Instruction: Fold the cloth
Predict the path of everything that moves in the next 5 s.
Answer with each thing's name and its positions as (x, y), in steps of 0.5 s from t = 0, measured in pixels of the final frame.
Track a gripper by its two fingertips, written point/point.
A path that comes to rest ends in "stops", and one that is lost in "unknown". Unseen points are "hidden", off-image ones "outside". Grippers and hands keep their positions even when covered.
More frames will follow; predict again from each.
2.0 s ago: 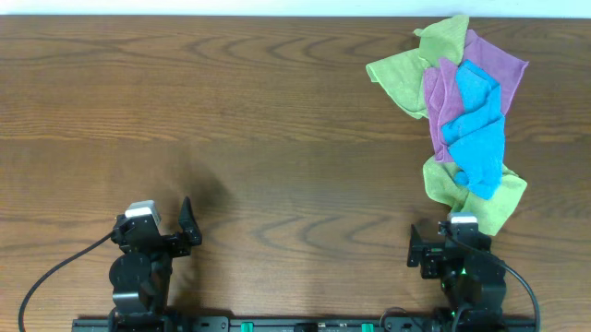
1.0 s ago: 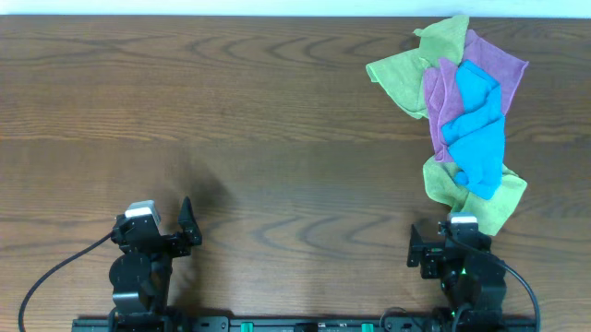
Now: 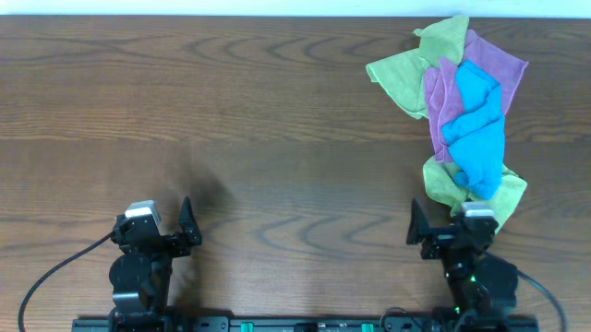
green cloth: (475, 192) (475, 192) (475, 192) (475, 192) (475, 192) (474, 192) (467, 191) (423, 172) (340, 157) (297, 151) (369, 132)
blue cloth: (477, 129) (477, 129) (477, 129) (477, 129) (477, 129) (477, 129) (476, 127) (466, 115) (440, 114) (420, 113) (420, 113)
robot's right gripper: (414, 200)/(463, 198) (411, 185)/(451, 188) (416, 167)/(458, 185) (425, 184)/(469, 206) (439, 197)/(476, 220) (443, 201)/(475, 221) (454, 215)/(454, 215) (435, 135)/(435, 135) (332, 101)/(332, 101) (346, 108)/(346, 108) (323, 87)/(323, 87)

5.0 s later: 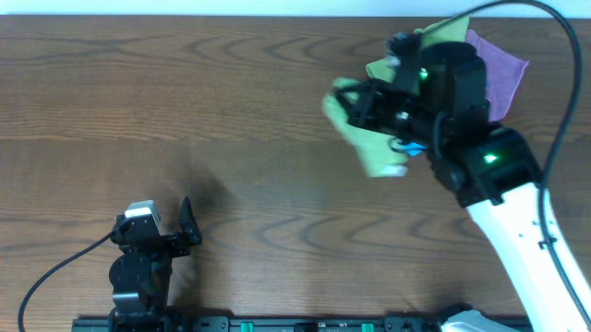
green cloth: (369, 132) (177, 182) (177, 182) (177, 182) (177, 182) (177, 182) (196, 178) (244, 164) (272, 153) stops
robot's right gripper: (323, 87)/(323, 87) (324, 118)/(362, 131) (294, 155)/(294, 155) (242, 178)/(242, 178) (220, 180)/(220, 180) (225, 174)/(225, 174) (240, 175)/(240, 175) (322, 149)/(322, 149) (327, 154)/(327, 154) (321, 167)/(321, 167) (333, 129)/(359, 129)

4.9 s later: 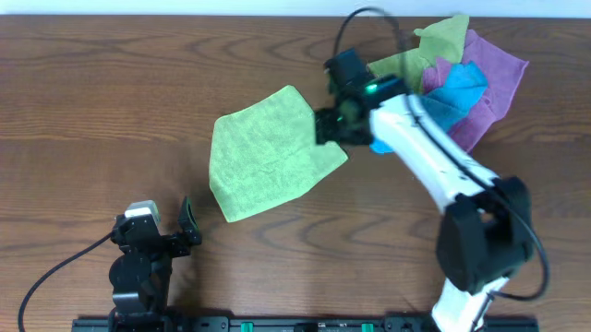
green cloth: (271, 154) (271, 154) (271, 154) (271, 154) (269, 154) (264, 155) (257, 156) (263, 160) (265, 161) (265, 161) (262, 165)
robot's right gripper: (320, 135)/(349, 135) (330, 134)/(352, 131) (330, 152)/(351, 149) (326, 154)/(351, 150) (318, 156)/(342, 152) (313, 164)/(326, 164) (299, 149)/(303, 150) (322, 161)/(340, 164) (337, 172)/(360, 172) (321, 174)/(344, 175) (308, 197)/(323, 201)

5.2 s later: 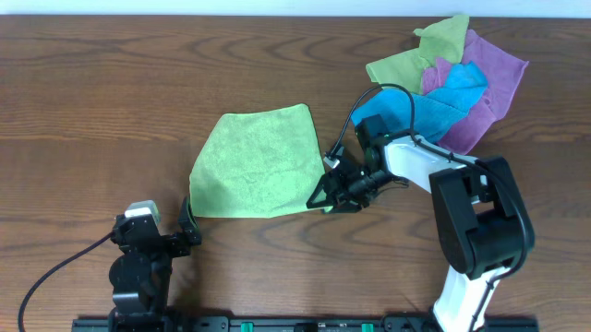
robot's left gripper: (141, 207)/(186, 200) (141, 207)/(186, 200) (141, 207)/(186, 200) (141, 207)/(186, 200) (187, 208)/(219, 206) (213, 218)/(227, 208) (213, 213)/(229, 204) (189, 189)/(222, 176) (187, 196)/(219, 180) (193, 182)/(221, 166) (217, 156)/(236, 142)
robot's right gripper: (308, 206)/(321, 211) (301, 191)/(314, 191) (321, 194)/(324, 194) (343, 186)/(361, 182) (356, 215)/(396, 198) (358, 227)/(397, 205) (357, 228)/(396, 203) (356, 227)/(394, 200) stops

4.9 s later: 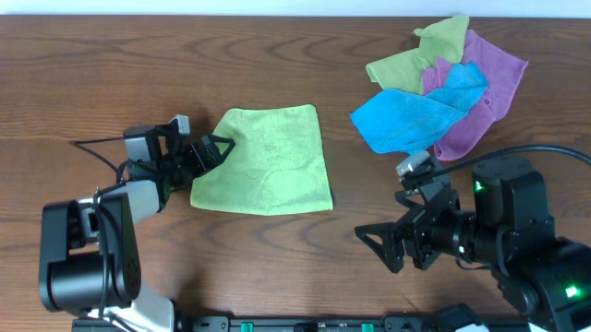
green cloth: (266, 162) (271, 149) (266, 150) (266, 151) (267, 151) (267, 151) (278, 160) (293, 170) (296, 173) stops
robot's left gripper: (213, 156)/(233, 142) (239, 109)/(250, 109) (239, 123)/(256, 121) (239, 126)/(256, 123) (244, 128)/(261, 126) (244, 128)/(261, 126) (244, 128)/(261, 126) (240, 126)/(259, 123) (224, 128)/(251, 121) (229, 132)/(255, 124) (231, 135)/(256, 125)
robot's right gripper: (357, 231)/(394, 198) (351, 222)/(388, 194) (352, 196)/(377, 177) (313, 113)/(313, 113) (292, 140)/(292, 140) (297, 156)/(297, 156) (320, 174)/(320, 174) (341, 185)/(341, 185) stops

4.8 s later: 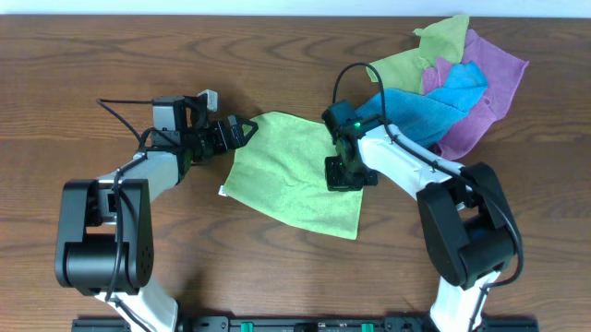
robot's left gripper: (231, 135)/(256, 126) (233, 138)/(257, 128) (245, 129)/(266, 118) (259, 105)/(276, 94) (264, 107)/(278, 97) (260, 115)/(276, 105) (256, 116)/(269, 109) (262, 118)/(262, 118) (262, 120)/(262, 120) (246, 130)/(246, 130) (240, 131)/(241, 131)
robot's right gripper: (343, 189)/(343, 189) (343, 189)/(343, 189) (342, 189)/(342, 189) (343, 189)/(343, 189) (343, 189)/(343, 189) (335, 164)/(358, 162) (362, 148)/(382, 150) (359, 145)/(378, 147) (358, 144)/(373, 146) (353, 151)/(368, 153) (341, 137)/(357, 139)

